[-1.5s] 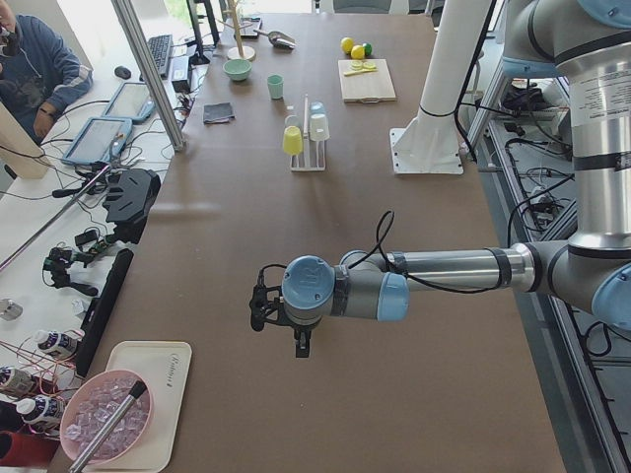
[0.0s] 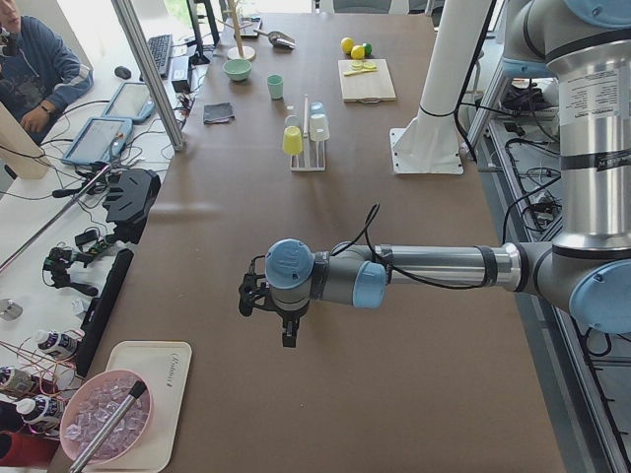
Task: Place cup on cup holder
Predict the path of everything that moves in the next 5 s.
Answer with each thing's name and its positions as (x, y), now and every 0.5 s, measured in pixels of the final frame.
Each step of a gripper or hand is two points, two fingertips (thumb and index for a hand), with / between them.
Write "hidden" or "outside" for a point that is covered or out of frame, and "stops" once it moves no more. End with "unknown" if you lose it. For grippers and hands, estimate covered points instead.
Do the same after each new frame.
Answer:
hand on the right: (24, 120)/(24, 129) (23, 120)/(23, 129) (23, 120)/(23, 129) (23, 120)/(23, 129) (23, 120)/(23, 129) (19, 114)/(18, 124) (15, 108)/(13, 117) (13, 81)/(8, 91) (12, 47)/(4, 58) (8, 49)/(3, 58) (5, 51)/(1, 59)
robot's left gripper: (291, 338)/(295, 302) (290, 338)/(294, 303) (283, 332)/(288, 297) (282, 332)/(288, 296) (283, 332)/(288, 297) (278, 323)/(285, 289) (270, 310)/(276, 278) (263, 277)/(268, 248) (277, 256)/(279, 230) (284, 250)/(288, 226) (265, 260)/(283, 237)
robot's right gripper: (316, 9)/(314, 2) (316, 10)/(314, 2) (316, 10)/(314, 2) (315, 9)/(313, 2) (315, 9)/(313, 2) (311, 8)/(309, 0) (306, 6)/outside (299, 10)/(296, 2) (291, 16)/(289, 7) (287, 19)/(285, 11) (279, 20)/(277, 11)

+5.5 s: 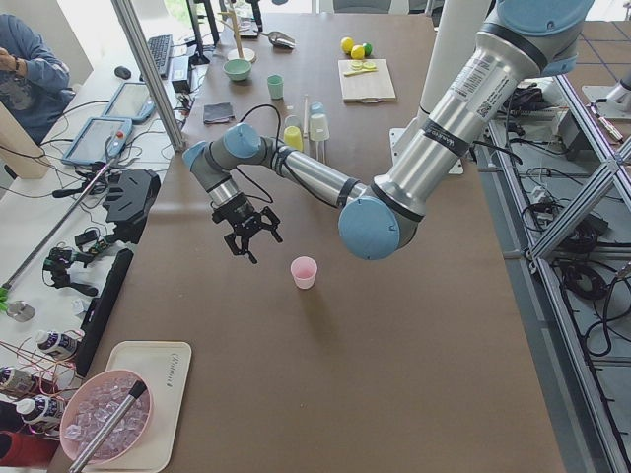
pink cup: (304, 272) (304, 272) (304, 272) (304, 272) (304, 272) (304, 272) (304, 272) (304, 272) (304, 273) (303, 270) (296, 250)
wooden mug tree: (239, 39) (242, 45) (246, 48) stops
robot's left gripper: (258, 263)/(281, 244) (259, 272)/(282, 252) (266, 276)/(286, 254) (271, 275)/(289, 252) (278, 278)/(296, 256) (283, 280)/(300, 260) (291, 282)/(308, 261) (296, 283)/(312, 263) (299, 284)/(313, 266) (299, 283)/(312, 267) (291, 266)/(304, 251)
robot's right gripper: (260, 32)/(258, 22) (253, 47)/(251, 38) (258, 44)/(257, 35) (268, 41)/(266, 32) (269, 47)/(268, 38) (268, 54)/(268, 44) (261, 64)/(260, 53) (263, 77)/(261, 67) (262, 84)/(260, 74) (263, 88)/(258, 77) (267, 90)/(260, 81)

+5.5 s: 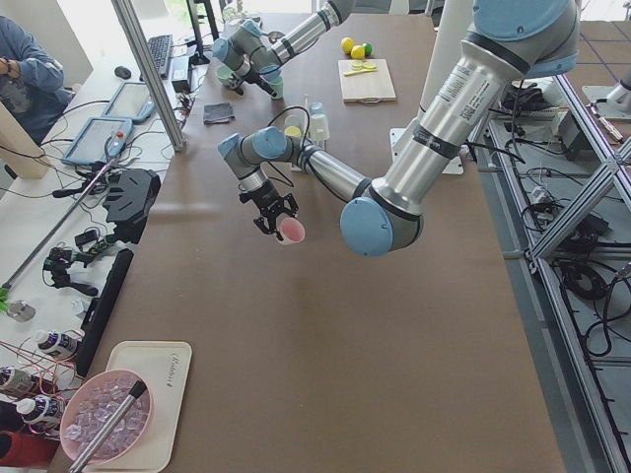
pink cup: (290, 231) (296, 216) (300, 185) (305, 145) (314, 129) (323, 115) (321, 113) (320, 112) (318, 112) stops
green cup: (275, 87) (275, 87) (275, 86) (274, 86) (266, 78) (257, 69) (251, 59) (245, 49) (245, 52) (245, 58) (245, 64)
robot's left gripper: (283, 241)/(298, 228) (288, 226)/(304, 215) (287, 198)/(304, 188) (299, 158)/(316, 151) (311, 134)/(329, 127) (318, 127)/(333, 118) (314, 122)/(327, 113) (312, 122)/(324, 113) stops
robot's right gripper: (275, 96)/(266, 88) (277, 94)/(266, 87) (280, 96)/(269, 89) (280, 95)/(272, 90) (274, 89)/(266, 84) (259, 80)/(252, 76) (244, 68)/(235, 63) (245, 63)/(237, 57) (244, 70)/(237, 63) (230, 58)/(224, 53) (235, 62)/(228, 62)

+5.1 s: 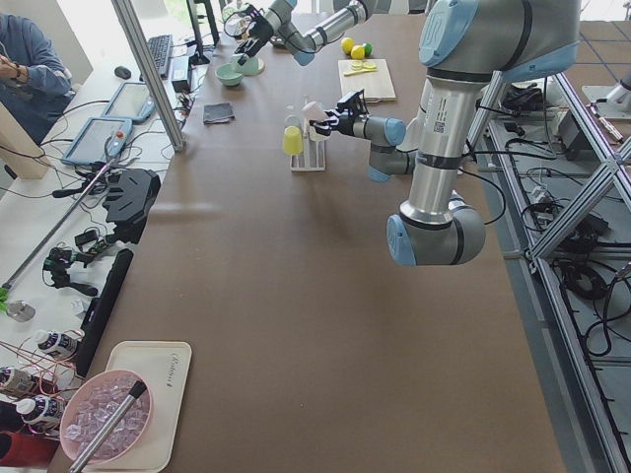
pink cup: (314, 113) (314, 115) (314, 117) (315, 122) (317, 129) (319, 136) stops
green cup: (245, 65) (263, 75) (281, 84) (289, 90) (287, 92) (285, 94) (285, 96) (286, 98) (288, 99) stops
robot's left gripper: (310, 123)/(321, 114) (309, 126)/(320, 117) (309, 127)/(320, 118) (309, 131)/(323, 118) (305, 125)/(320, 113) (287, 140)/(307, 129) (267, 202)/(286, 185) (270, 266)/(281, 240) (283, 319)/(286, 287) (300, 343)/(295, 306) (307, 350)/(300, 313)
robot's right gripper: (238, 66)/(231, 66) (257, 79)/(248, 81) (279, 83)/(267, 87) (287, 82)/(273, 85) (279, 83)/(264, 82) (283, 94)/(269, 92) (284, 97)/(270, 95) (285, 100)/(272, 98) (288, 100)/(274, 98) (291, 99)/(277, 98) (295, 94)/(276, 92)

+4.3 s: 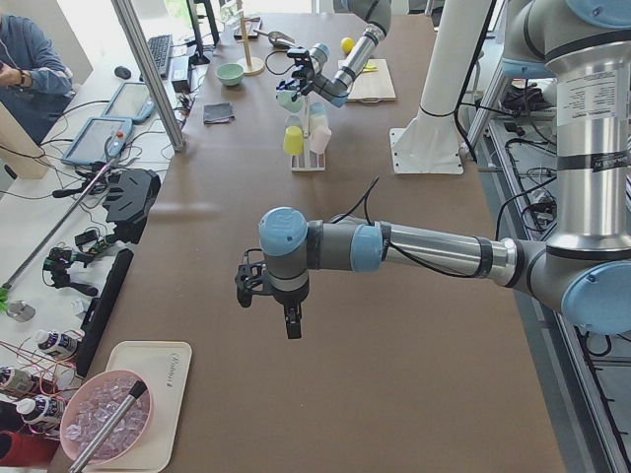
green cup: (289, 100) (292, 99) (292, 104) (293, 110) stops
robot's left gripper: (294, 332)/(293, 297) (305, 349)/(298, 312) (307, 350)/(300, 313) (304, 351)/(299, 313) (300, 357)/(305, 319) (289, 362)/(298, 324) (286, 366)/(296, 328) (285, 365)/(295, 328) (282, 364)/(293, 327) (282, 365)/(293, 328) (281, 363)/(288, 325)
robot's right gripper: (290, 100)/(276, 99) (292, 97)/(278, 96) (292, 90)/(272, 88) (264, 70)/(246, 66) (246, 65)/(235, 60) (269, 55)/(261, 48) (293, 43)/(289, 35) (306, 34)/(306, 24) (311, 19)/(311, 10) (317, 12)/(318, 5) (315, 8)/(316, 1)

